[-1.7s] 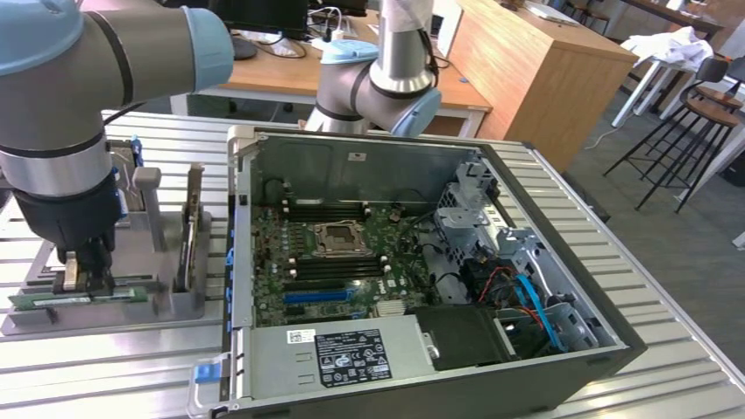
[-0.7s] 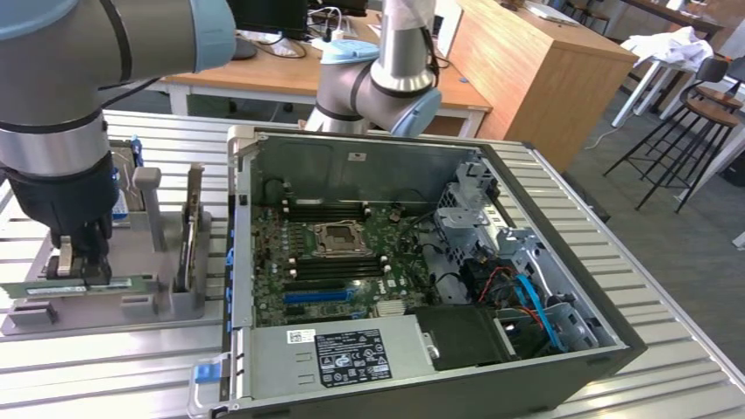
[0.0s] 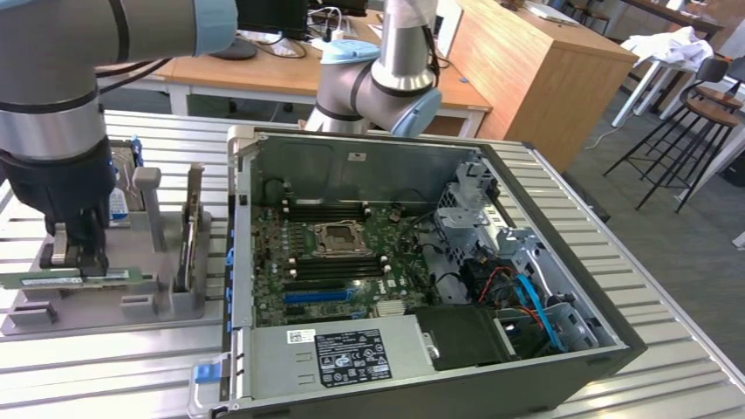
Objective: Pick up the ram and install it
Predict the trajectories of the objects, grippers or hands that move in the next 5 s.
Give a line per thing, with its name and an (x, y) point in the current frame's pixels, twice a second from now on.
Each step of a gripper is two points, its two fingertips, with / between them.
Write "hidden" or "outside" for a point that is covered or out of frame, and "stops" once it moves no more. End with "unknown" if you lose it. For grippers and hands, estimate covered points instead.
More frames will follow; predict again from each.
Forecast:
green RAM stick: (69, 278) (66, 271) (64, 264) (62, 258) (60, 251) (58, 244) (55, 237) (52, 228) (50, 220) (47, 211) (44, 201)
gripper: (96, 271)/(95, 272) (93, 264)/(93, 265) (91, 258)/(91, 259) (89, 251)/(88, 252) (87, 245)/(86, 246) (84, 239)/(84, 240) (82, 231)/(81, 232) (79, 222)/(78, 223) (76, 213)/(75, 214) (72, 203)/(72, 204) (68, 192)/(68, 193)

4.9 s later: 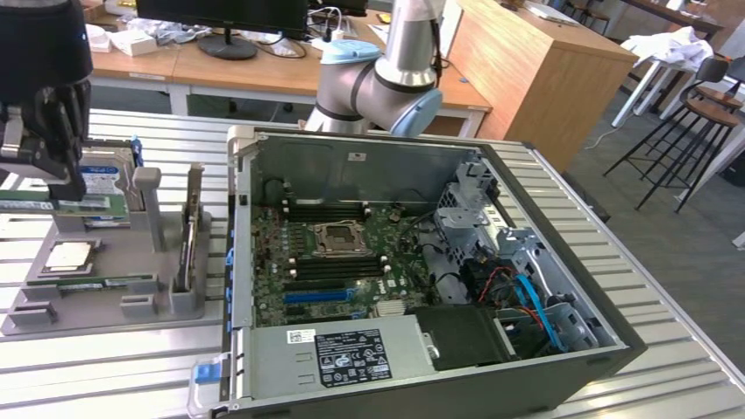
green RAM stick: (44, 204) (41, 193) (38, 184) (36, 177) (35, 172) (34, 169) (31, 162) (30, 157) (33, 157) (43, 158) (54, 158)
gripper: (69, 195)/(69, 196) (65, 184)/(65, 185) (62, 174)/(61, 175) (59, 165)/(58, 166) (58, 164)/(58, 165) (57, 161)/(57, 162) (54, 152)/(53, 153) (53, 149)/(52, 150) (55, 149)/(54, 150) (67, 149)/(66, 150) (82, 150)/(81, 151)

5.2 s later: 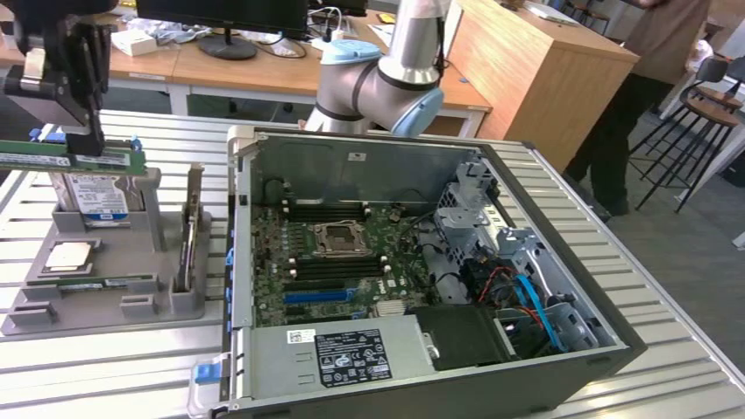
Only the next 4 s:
green RAM stick: (58, 158) (71, 159) (83, 159) (95, 159) (111, 160) (127, 160) (144, 161) (160, 161) (170, 162)
gripper: (88, 150)/(88, 151) (102, 151)/(102, 152) (116, 152)/(116, 153) (130, 152)/(129, 153) (144, 153)/(144, 154) (162, 154)/(162, 155) (176, 154)/(176, 155) (191, 155)/(191, 156) (206, 156)/(205, 157)

